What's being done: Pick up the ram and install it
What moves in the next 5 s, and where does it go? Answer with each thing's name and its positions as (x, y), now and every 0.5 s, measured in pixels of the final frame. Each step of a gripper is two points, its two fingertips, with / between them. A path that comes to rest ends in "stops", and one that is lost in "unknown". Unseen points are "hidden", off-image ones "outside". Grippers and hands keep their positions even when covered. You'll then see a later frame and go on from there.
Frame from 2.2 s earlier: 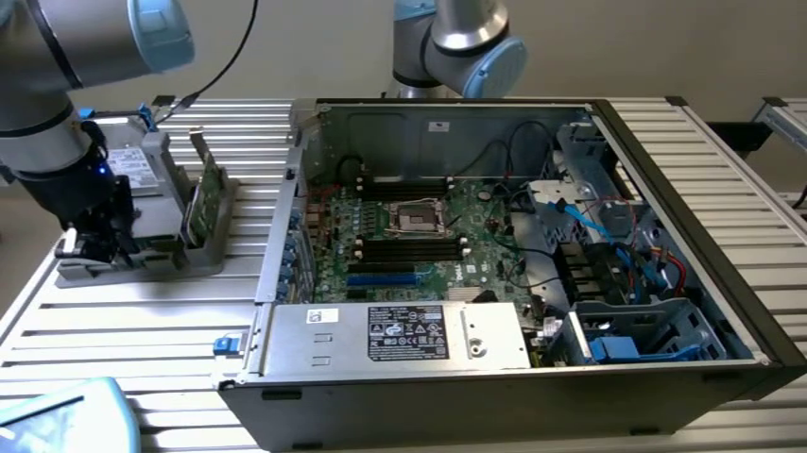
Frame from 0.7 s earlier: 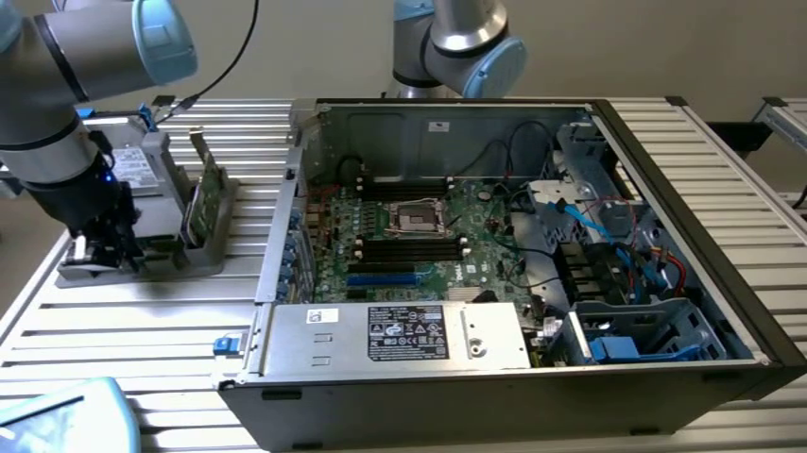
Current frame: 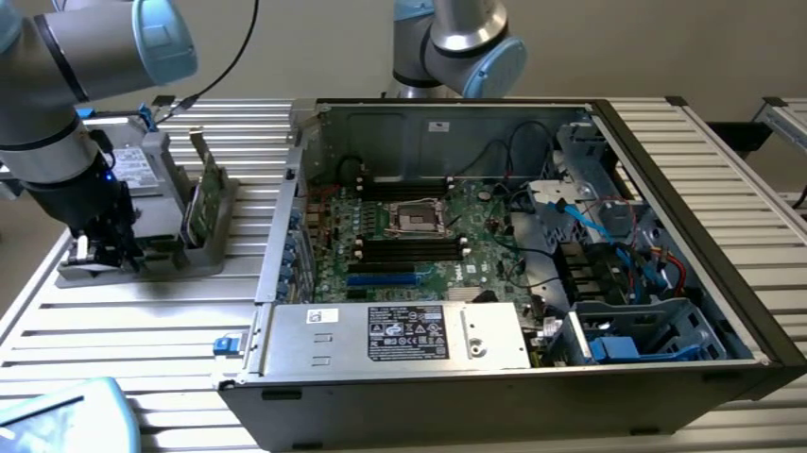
green RAM stick: (119, 262) (119, 262) (119, 262) (119, 262) (119, 262) (119, 262) (118, 261) (116, 258) (113, 255) (107, 249) (97, 238)
gripper: (132, 256)/(128, 269) (132, 256)/(128, 269) (130, 261)/(130, 263) (130, 261)/(130, 263) (130, 261)/(130, 263) (130, 261)/(130, 263) (129, 259)/(128, 261) (126, 255)/(125, 257) (124, 252)/(123, 254) (117, 244)/(117, 247) (108, 233)/(107, 235)

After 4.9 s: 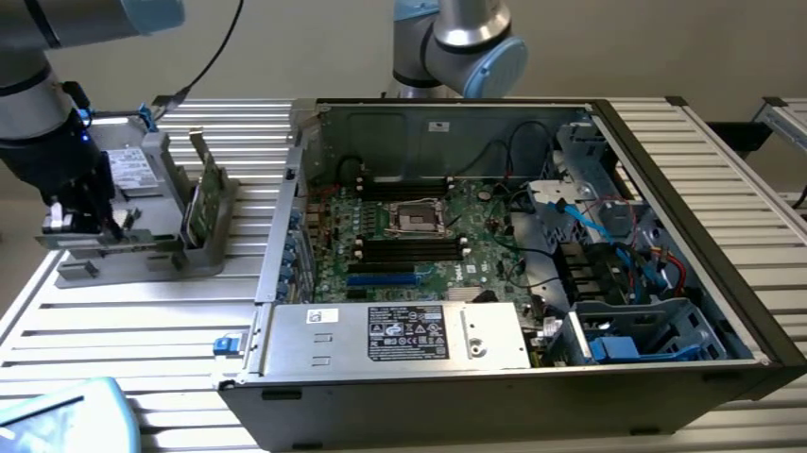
green RAM stick: (98, 240) (90, 228) (86, 215) (88, 202) (91, 189) (96, 177) (112, 170) (127, 163) (143, 157) (159, 150) (181, 147)
gripper: (110, 235)/(109, 237) (102, 223)/(101, 225) (102, 211)/(101, 213) (104, 197)/(103, 200) (109, 184)/(108, 186) (117, 172)/(116, 174) (125, 162)/(125, 164) (140, 157)/(139, 159) (160, 152)/(159, 154) (180, 147)/(179, 149) (200, 143)/(200, 145)

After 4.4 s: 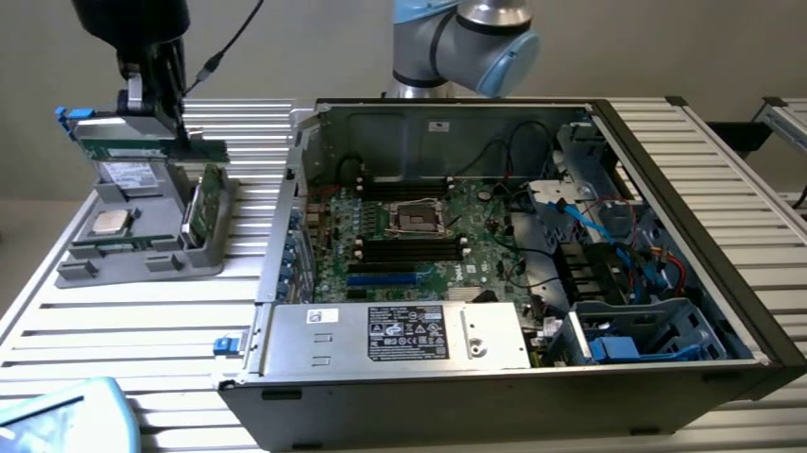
green RAM stick: (155, 151) (177, 148) (198, 144) (220, 141) (241, 137) (263, 135) (286, 133) (309, 132) (333, 132) (355, 131) (374, 132)
gripper: (176, 148)/(175, 150) (196, 144)/(196, 146) (218, 140)/(217, 142) (239, 136)/(239, 139) (261, 134)/(261, 136) (283, 132)/(283, 134) (306, 131)/(306, 133) (329, 129)/(329, 131) (352, 129)/(352, 131) (375, 128)/(375, 130) (398, 127)/(398, 129)

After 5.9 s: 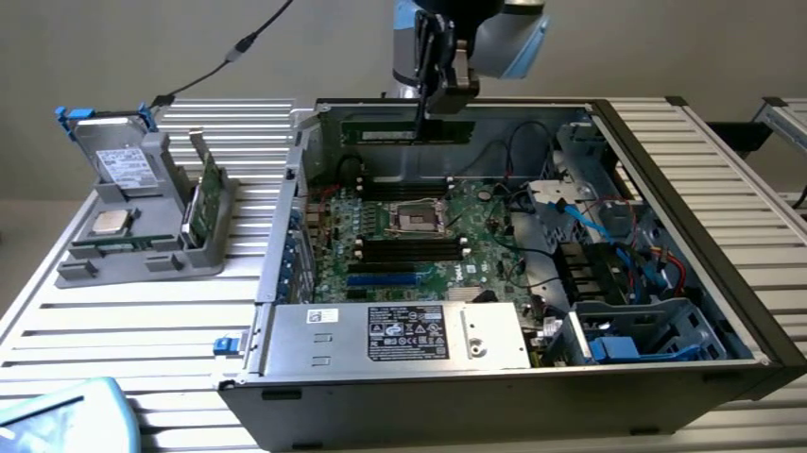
green RAM stick: (407, 133) (409, 137) (410, 141) (418, 145) (426, 148) (429, 153) (427, 160) (424, 166) (421, 172) (418, 178) (416, 184)
gripper: (426, 129)/(427, 131) (427, 133)/(428, 135) (428, 138)/(428, 140) (431, 142)/(431, 145) (442, 146)/(442, 148) (446, 151)/(446, 153) (445, 157)/(445, 159) (442, 164)/(443, 166) (435, 170)/(435, 172) (430, 177)/(431, 179) (428, 183)/(429, 185)

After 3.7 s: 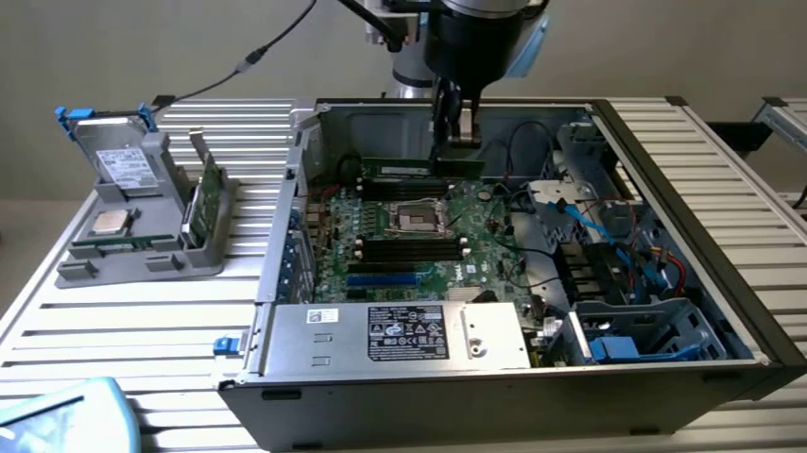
green RAM stick: (422, 169) (420, 175) (417, 181) (415, 187) (412, 193) (413, 193) (415, 195) (419, 196) stops
gripper: (440, 166)/(440, 168) (432, 173)/(433, 175) (429, 179)/(430, 181) (429, 185)/(429, 187) (429, 189)/(430, 191) (430, 192)/(430, 194) (432, 193)/(432, 195) (437, 195)/(437, 197) stops

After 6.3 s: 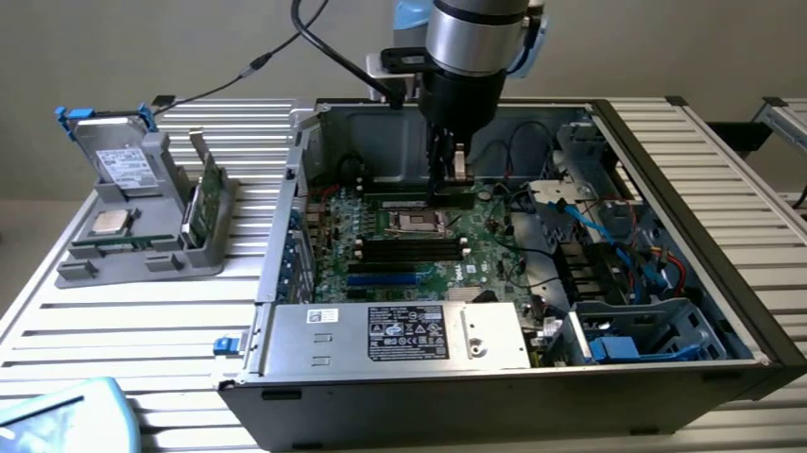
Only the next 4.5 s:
green RAM stick: (419, 201) (417, 205) (416, 210) (415, 214) (414, 218) (413, 223) (413, 228) stops
gripper: (436, 199)/(436, 201) (432, 203)/(432, 205) (431, 208)/(431, 210) (430, 212)/(430, 214) (429, 215)/(430, 217) (429, 220)/(429, 222) (428, 225)/(428, 227) (428, 229)/(428, 231) stops

